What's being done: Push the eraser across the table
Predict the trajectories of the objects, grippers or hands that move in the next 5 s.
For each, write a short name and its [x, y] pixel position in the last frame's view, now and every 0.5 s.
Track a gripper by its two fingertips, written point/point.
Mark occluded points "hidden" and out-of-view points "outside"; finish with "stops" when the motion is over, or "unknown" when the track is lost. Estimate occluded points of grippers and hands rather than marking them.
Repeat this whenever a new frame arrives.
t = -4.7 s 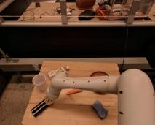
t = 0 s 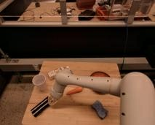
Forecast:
black and white striped eraser: [42, 107] [42, 107] [42, 107] [42, 107] [42, 107] [42, 107] [42, 107] [42, 107] [38, 110] [34, 115] [31, 119]
robot's right gripper: [50, 103]/[49, 103] [50, 103]/[49, 102] [51, 101]/[50, 101] [52, 99]/[51, 98] [52, 97]/[51, 97] [52, 96]/[51, 96] [53, 96]/[53, 96] [52, 96]/[51, 96] [49, 96]/[48, 96] [40, 100]/[39, 100] [33, 108]/[32, 108]

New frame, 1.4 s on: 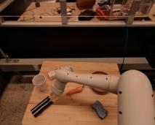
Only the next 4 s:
black and white striped eraser: [42, 107] [42, 107] [42, 107] [42, 107] [42, 107] [39, 109] [35, 114] [31, 118] [30, 120]
robot's right gripper: [51, 99]/[50, 98] [52, 98]/[51, 97] [52, 96]/[51, 96] [53, 96]/[53, 96] [52, 96]/[52, 96] [50, 96]/[49, 96] [42, 99]/[41, 98] [34, 107]/[33, 107] [35, 107]/[34, 106]

